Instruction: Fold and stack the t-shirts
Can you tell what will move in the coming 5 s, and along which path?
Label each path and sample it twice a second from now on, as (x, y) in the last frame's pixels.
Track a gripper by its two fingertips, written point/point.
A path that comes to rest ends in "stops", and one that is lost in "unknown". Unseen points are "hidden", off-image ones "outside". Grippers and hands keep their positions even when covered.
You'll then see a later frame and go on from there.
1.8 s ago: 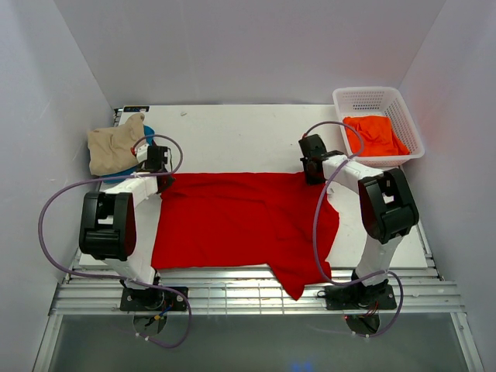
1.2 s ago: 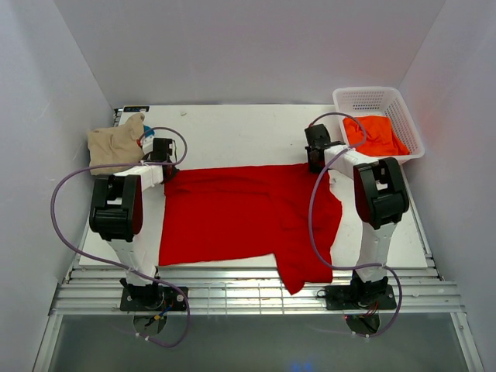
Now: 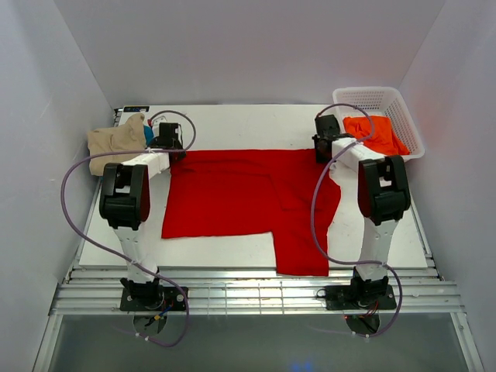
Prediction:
robot's left gripper: (169, 159)/(179, 154) (166, 164)/(182, 157) (168, 179)/(184, 173) (164, 173)/(179, 166) (167, 175)/(177, 171) (172, 174)/(172, 174) (169, 183)/(169, 183) stops
robot's right gripper: (323, 160)/(329, 159) (316, 154)/(326, 153) (312, 169)/(321, 167) (310, 173)/(319, 171) (309, 173)/(319, 171) (310, 173)/(319, 171) (310, 174)/(319, 172) (289, 180)/(298, 176) (281, 187)/(290, 182) (303, 175)/(315, 172) (309, 181)/(319, 179)

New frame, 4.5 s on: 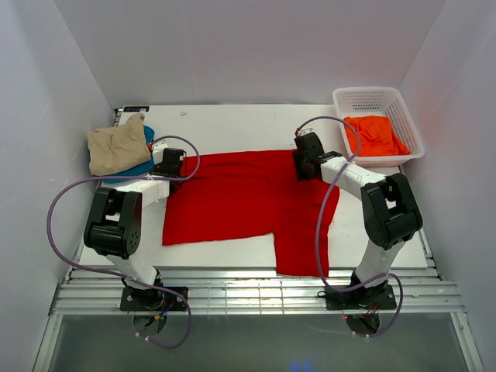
red t-shirt: (258, 203) (258, 203) (259, 203) (262, 205) (264, 206) (263, 204) (262, 197) (260, 190) (259, 172) stops
robot's left gripper: (168, 182)/(168, 182) (168, 182)/(168, 182) (168, 182)/(168, 182) (168, 183)/(168, 183) (173, 189)/(173, 189) (168, 175)/(178, 171) (184, 176)/(184, 176) (183, 158)/(183, 158) (185, 140)/(185, 140) (159, 134)/(175, 126) (160, 199)/(175, 192)
robot's right gripper: (303, 175)/(315, 172) (309, 181)/(319, 179) (315, 180)/(316, 180) (323, 180)/(323, 180) (327, 177)/(328, 177) (324, 170)/(335, 168) (327, 163)/(328, 163) (322, 156)/(322, 155) (315, 137)/(319, 136) (319, 127)/(334, 125) (298, 204)/(311, 202)

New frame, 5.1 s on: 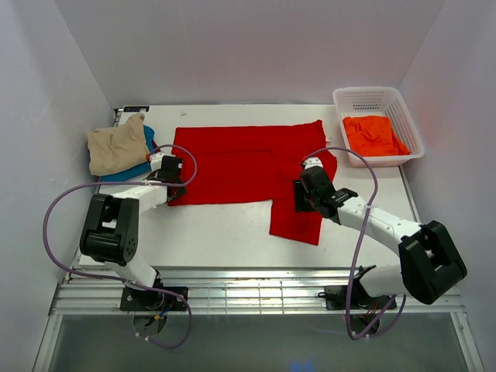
red t-shirt: (259, 172) (258, 173) (258, 173) (258, 173) (258, 173) (257, 174) (255, 170) (251, 159) (251, 154) stops
robot's left gripper: (160, 200)/(176, 193) (161, 205)/(176, 198) (165, 203)/(180, 196) (166, 208)/(181, 202) (166, 210)/(180, 204) (171, 206)/(174, 205) (172, 188)/(174, 187) (171, 177)/(173, 177) (172, 154)/(174, 153) (174, 160)/(176, 160) (172, 158)/(174, 158)
robot's right gripper: (297, 204)/(311, 201) (303, 218)/(316, 217) (303, 219)/(317, 219) (307, 228)/(321, 228) (304, 231)/(319, 231) (305, 230)/(306, 229) (309, 209)/(310, 209) (309, 163)/(310, 163) (307, 140)/(307, 140) (308, 136)/(308, 136) (311, 135)/(312, 134)

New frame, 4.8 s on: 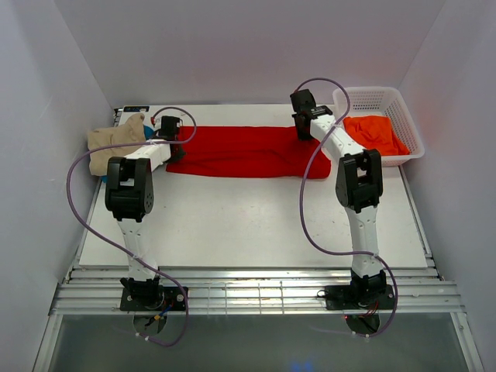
red t-shirt: (250, 151) (250, 150) (250, 150) (250, 150) (250, 150) (251, 154) (252, 160) (252, 165) (249, 169) (247, 174) (245, 176)
robot's left gripper: (173, 160)/(175, 159) (169, 152)/(175, 149) (158, 145)/(171, 137) (218, 151)/(225, 149) (222, 157)/(229, 156) (224, 164)/(230, 163) (233, 176)/(238, 175) (231, 184)/(236, 184) (227, 189)/(232, 189) (226, 190)/(232, 189) (224, 192)/(229, 191)
robot's right gripper: (310, 137)/(311, 137) (312, 134)/(313, 134) (308, 134)/(323, 131) (291, 142)/(305, 138) (290, 154)/(295, 153) (292, 150)/(293, 150) (291, 134)/(292, 134) (299, 166)/(307, 164) (298, 172)/(304, 169) (296, 167)/(298, 166) (289, 143)/(289, 143)

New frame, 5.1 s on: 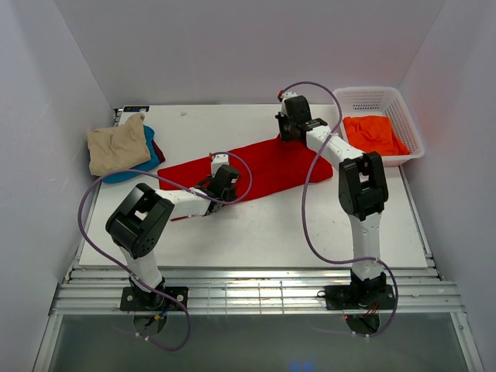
red t-shirt: (245, 176) (242, 177) (242, 177) (240, 180) (241, 181) (241, 180) (251, 186) (255, 191) stops
robot's left gripper: (224, 192)/(229, 191) (224, 192)/(229, 191) (223, 194)/(231, 193) (218, 199)/(227, 199) (212, 204)/(221, 204) (220, 210)/(229, 209) (270, 212)/(279, 212) (275, 216)/(284, 217) (279, 174)/(299, 176) (234, 206)/(252, 209) (217, 225)/(235, 225)
robot's right gripper: (284, 135)/(284, 134) (266, 143)/(275, 140) (283, 134)/(293, 131) (299, 178)/(307, 177) (306, 177)/(313, 176) (298, 156)/(305, 154) (280, 140)/(288, 139) (266, 132)/(274, 131) (298, 103)/(307, 102) (279, 203)/(289, 199) (265, 232)/(268, 231)

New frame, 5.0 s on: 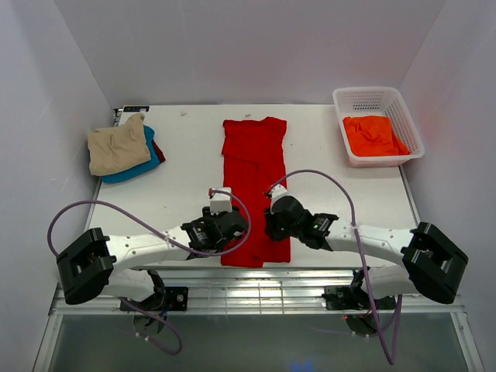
red t-shirt: (255, 192) (255, 192) (255, 192) (255, 192) (255, 192) (255, 192) (255, 192) (255, 192) (255, 192) (254, 187) (254, 181)
robot's left gripper: (217, 224)/(236, 224) (208, 232)/(225, 230) (206, 240)/(222, 238) (208, 240)/(225, 238) (215, 249)/(232, 248) (219, 250)/(235, 249) (225, 250)/(232, 249) (220, 256)/(234, 255) (226, 256)/(226, 256) (223, 248)/(223, 248) (226, 218)/(226, 218)
robot's right gripper: (266, 230)/(270, 228) (252, 244)/(252, 244) (249, 253)/(249, 253) (246, 254)/(249, 253) (266, 254)/(282, 248) (277, 257)/(294, 252) (279, 256)/(285, 254) (278, 255)/(284, 254) (280, 255)/(281, 255) (281, 237)/(282, 237) (278, 220)/(279, 219)

